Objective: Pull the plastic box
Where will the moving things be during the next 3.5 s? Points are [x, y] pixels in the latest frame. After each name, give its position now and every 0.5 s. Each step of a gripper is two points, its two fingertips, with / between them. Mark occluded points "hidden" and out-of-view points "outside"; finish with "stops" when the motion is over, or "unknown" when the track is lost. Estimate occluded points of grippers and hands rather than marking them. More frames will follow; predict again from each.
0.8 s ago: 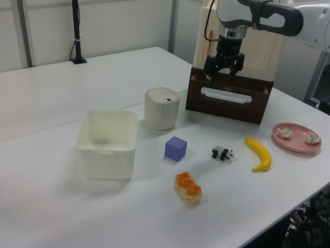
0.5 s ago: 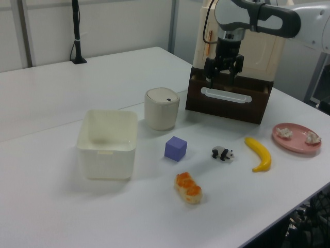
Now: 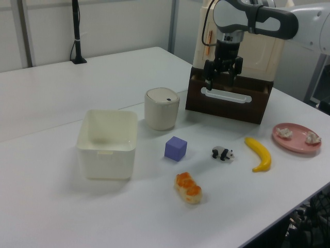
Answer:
white plastic box: [108, 144] [108, 144] [108, 144] [108, 144] [108, 144] [108, 144] [123, 145] [130, 145]
gripper: [229, 86]/[209, 90] [222, 87]/[207, 93] [194, 88]/[187, 98] [156, 97]/[152, 111] [130, 118]/[126, 133] [127, 126]/[125, 143] [146, 129]/[146, 144] [153, 122]/[152, 135]

